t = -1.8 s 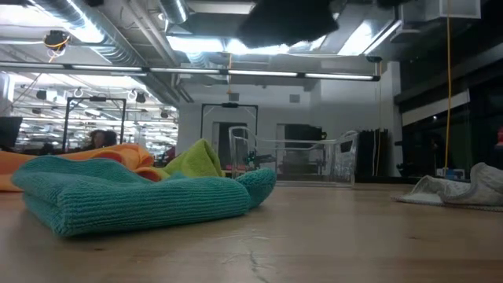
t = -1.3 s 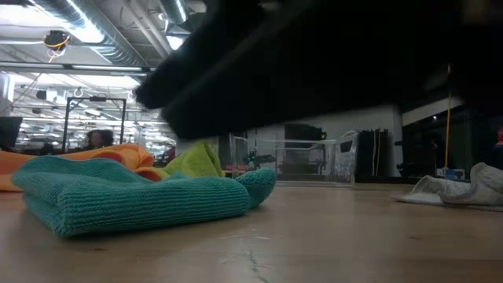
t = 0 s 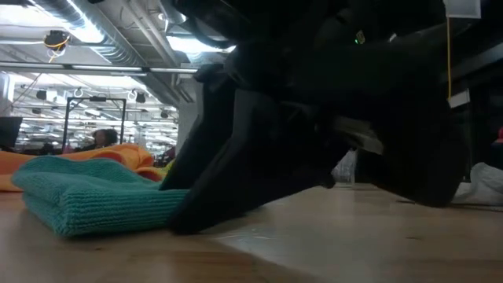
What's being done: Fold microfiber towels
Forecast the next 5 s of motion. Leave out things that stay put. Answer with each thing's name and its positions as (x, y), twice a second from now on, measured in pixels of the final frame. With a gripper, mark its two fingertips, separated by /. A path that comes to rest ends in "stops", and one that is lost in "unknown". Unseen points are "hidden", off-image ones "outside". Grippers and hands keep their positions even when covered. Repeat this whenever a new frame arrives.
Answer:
teal microfiber towel: (143, 197) (155, 197) (289, 199) (334, 199) (332, 199) (333, 200) (333, 200) (348, 201) (367, 201) stops
robot's left gripper: (99, 1)/outside (99, 1)/outside outside outside outside outside outside outside (110, 2)/outside (122, 10)/(120, 5) (125, 11)/(124, 7)
robot's right gripper: (202, 263)/(185, 224) (200, 253)/(199, 251) (390, 226)/(385, 224) (458, 234)/(422, 223) (480, 211)/(408, 192) (328, 114)/(322, 105) (320, 218)/(318, 206) (348, 240)/(314, 217) (337, 49)/(318, 47) (324, 2)/(310, 3) (324, 1)/(311, 3)

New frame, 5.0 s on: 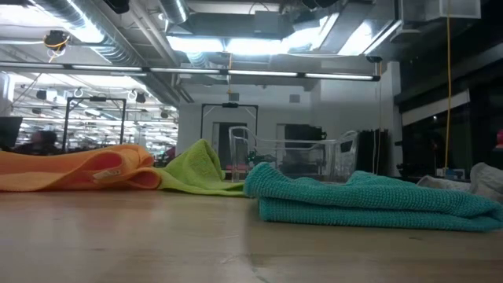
robot's left gripper: (125, 11)/(124, 7) (126, 11)/(125, 6) outside outside outside outside outside (283, 30)/(289, 22) (298, 102)/(302, 103) (298, 184)/(301, 205) (285, 236)/(288, 262)
robot's right gripper: (324, 1)/(311, 3) (489, 3)/(446, 12) outside outside outside outside outside outside outside/(475, 160) outside/(427, 215) (497, 256)/(422, 225)

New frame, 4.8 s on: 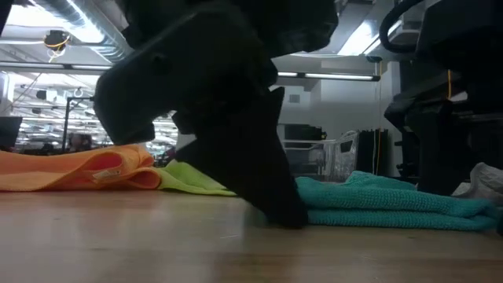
teal microfiber towel: (371, 201) (360, 201) (346, 200) (362, 149) (357, 127) (321, 148) (285, 170) (271, 189) stops
robot's left gripper: (294, 215)/(297, 238) (282, 244)/(284, 264) (279, 252)/(279, 253) (339, 134)/(339, 134) (349, 89)/(349, 88) (298, 128)/(298, 128) (244, 148)/(244, 148) (218, 189)/(218, 189) (207, 197)/(213, 204) (218, 146)/(226, 152) (247, 134)/(255, 138)
robot's right gripper: outside/(421, 224) (467, 245)/(418, 224) (434, 227)/(431, 226) outside (480, 90)/(475, 92) (381, 122)/(380, 122) (332, 152)/(331, 151) (313, 194)/(313, 193) (315, 199)/(315, 189) stops

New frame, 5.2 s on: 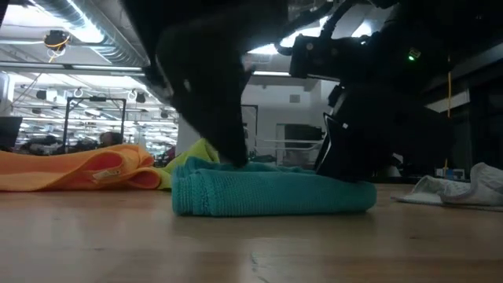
teal microfiber towel: (272, 190) (270, 191) (281, 191) (274, 190) (275, 190) (276, 189) (276, 189) (276, 189) (267, 190) (262, 180) (273, 124)
robot's left gripper: (235, 159)/(242, 165) (224, 188)/(230, 196) (235, 188)/(244, 195) (230, 187)/(235, 195) (242, 175)/(248, 183) (241, 180)/(249, 187) (248, 157)/(257, 161) (228, 116)/(234, 118) (199, 88)/(203, 90) (196, 87)/(201, 88) (173, 72)/(178, 71)
robot's right gripper: (316, 200)/(316, 183) (353, 109)/(341, 95) (352, 92)/(338, 80) (355, 96)/(347, 86) (410, 96)/(393, 89) (467, 115)/(418, 105) (361, 149)/(328, 131) (302, 189)/(291, 167) (304, 190)/(291, 170) (278, 231)/(275, 212) (273, 187)/(273, 185)

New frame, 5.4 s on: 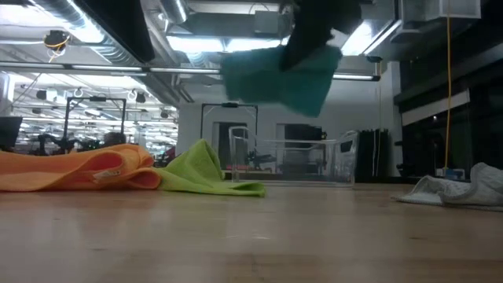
teal microfiber towel: (281, 79) (281, 108) (280, 138) (280, 145) (281, 166) (281, 171) stops
robot's left gripper: (149, 62)/(152, 61) (149, 63)/(151, 62) (148, 64)/(150, 64) (148, 64)/(150, 64) (148, 64)/(151, 64) (150, 63)/(152, 63) (157, 60)/(159, 60) (161, 58)/(164, 58) (160, 59)/(164, 58) (160, 59)/(164, 58) (164, 58)/(168, 57)
robot's right gripper: (282, 67)/(283, 67) (287, 87)/(287, 86) (282, 126)/(282, 125) (283, 134)/(283, 133) (282, 145)/(278, 141) (291, 128)/(288, 125) (337, 65)/(338, 67) (439, 60)/(427, 67) (422, 128)/(414, 136) (456, 143)/(441, 154) (460, 175)/(447, 175)

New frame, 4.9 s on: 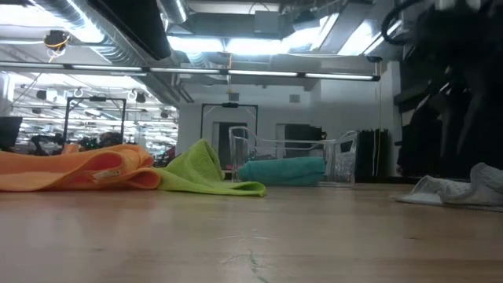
white waffle-weave towel: (465, 189) (465, 191) (456, 176) (446, 161) (436, 145) (425, 140) (413, 134) (415, 137) (419, 146) stops
robot's left gripper: (164, 58)/(167, 57) (170, 61)/(173, 61) (183, 70)/(188, 71) (183, 70)/(188, 70) (192, 68)/(196, 68) (261, 20)/(268, 17) (291, 66)/(298, 65) (263, 127)/(269, 130) (280, 164)/(285, 168) (270, 195)/(276, 202) (271, 207)/(275, 212)
robot's right gripper: (469, 158)/(452, 163) (472, 198)/(457, 196) (464, 217)/(455, 213) (443, 175)/(442, 175) (407, 31)/(407, 31) outside outside outside outside outside outside

